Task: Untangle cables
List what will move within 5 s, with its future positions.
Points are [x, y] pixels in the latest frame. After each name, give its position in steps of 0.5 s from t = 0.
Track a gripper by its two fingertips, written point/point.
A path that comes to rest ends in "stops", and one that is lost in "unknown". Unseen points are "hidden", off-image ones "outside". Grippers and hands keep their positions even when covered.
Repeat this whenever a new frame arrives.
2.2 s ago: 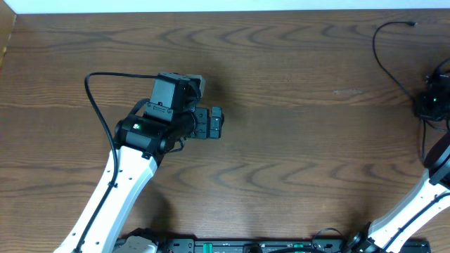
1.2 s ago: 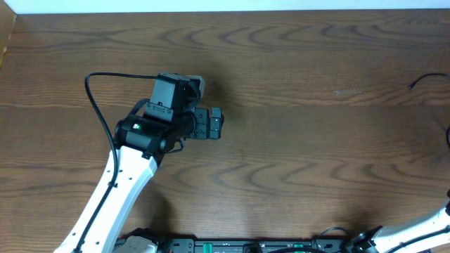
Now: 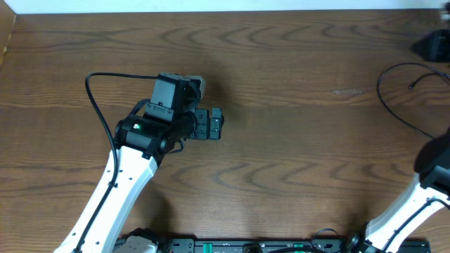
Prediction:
black cable: [411, 94] [411, 94] [411, 94] [412, 95] [433, 112] [435, 118] [436, 122] [435, 123] [428, 120] stops
robot's right gripper: [408, 49]/[408, 49] [372, 77]/[372, 77] [368, 86]/[368, 86] [375, 82]/[375, 82] [441, 113]/[441, 113] outside outside [445, 109]/[449, 115] [407, 68]/[429, 86] [410, 54]/[441, 64] [399, 71]/[446, 62]

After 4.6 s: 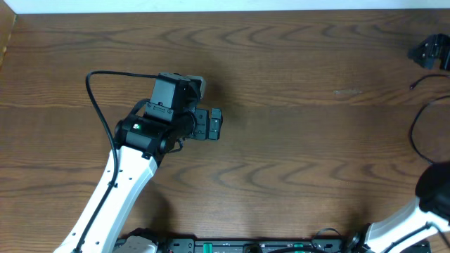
robot's left gripper: [187, 114]/[222, 119] [184, 110]/[220, 118] [175, 106]/[213, 116] [173, 105]/[211, 116] [173, 103]/[212, 114] [173, 105]/[211, 117] [173, 104]/[211, 118] [174, 103]/[211, 117] [174, 100]/[211, 117] [174, 97]/[211, 115] [175, 96]/[211, 114]
robot's right gripper: [410, 53]/[443, 61] [402, 81]/outside [380, 193]/outside [393, 248]/outside outside [369, 231]/[431, 216] [338, 145]/[383, 131] [322, 149]/[357, 143] [320, 151]/[354, 147] [327, 135]/[367, 125] [319, 148]/[352, 143]

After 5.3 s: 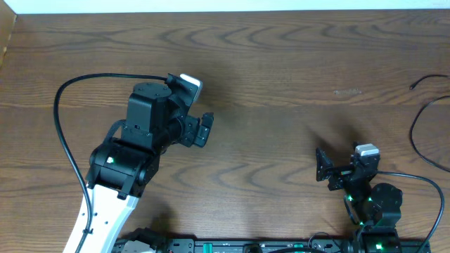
robot's left gripper: [175, 96]/[212, 114] [175, 92]/[212, 110] [175, 91]/[213, 109] [187, 94]/[224, 115] [155, 134]/[196, 141] [149, 132]/[190, 139] [144, 123]/[184, 126] [121, 130]/[162, 130] [115, 135]/[156, 132] [124, 144]/[161, 140] [128, 144]/[165, 141]
robot's right gripper: [318, 149]/[352, 144] [319, 148]/[353, 143] [323, 145]/[359, 139] stops

